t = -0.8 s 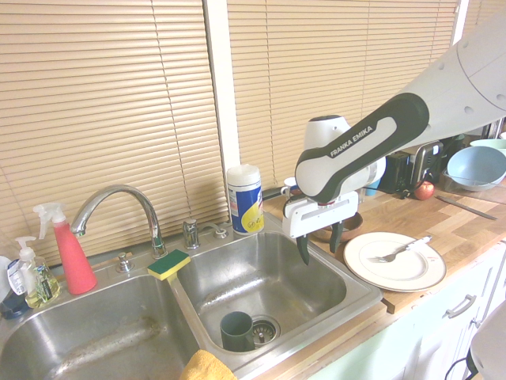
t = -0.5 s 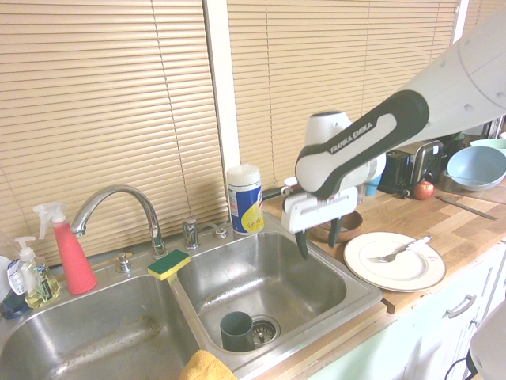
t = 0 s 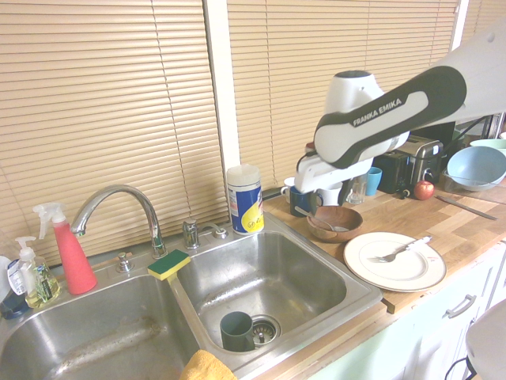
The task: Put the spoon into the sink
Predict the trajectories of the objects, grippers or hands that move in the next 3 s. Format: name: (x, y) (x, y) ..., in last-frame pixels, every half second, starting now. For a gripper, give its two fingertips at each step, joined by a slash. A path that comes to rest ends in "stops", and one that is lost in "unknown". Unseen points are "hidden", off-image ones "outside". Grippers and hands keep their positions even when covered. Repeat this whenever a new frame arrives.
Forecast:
metal spoon: (323, 221) (323, 221) (323, 221) (323, 221) (323, 221) (323, 219) (319, 203)
robot gripper: (314, 215)/(341, 206) (321, 212)/(344, 203) (326, 223)/(346, 212) (325, 228)/(337, 219) (326, 226)/(330, 221) (326, 224)/(329, 221) (320, 205)/(323, 203)

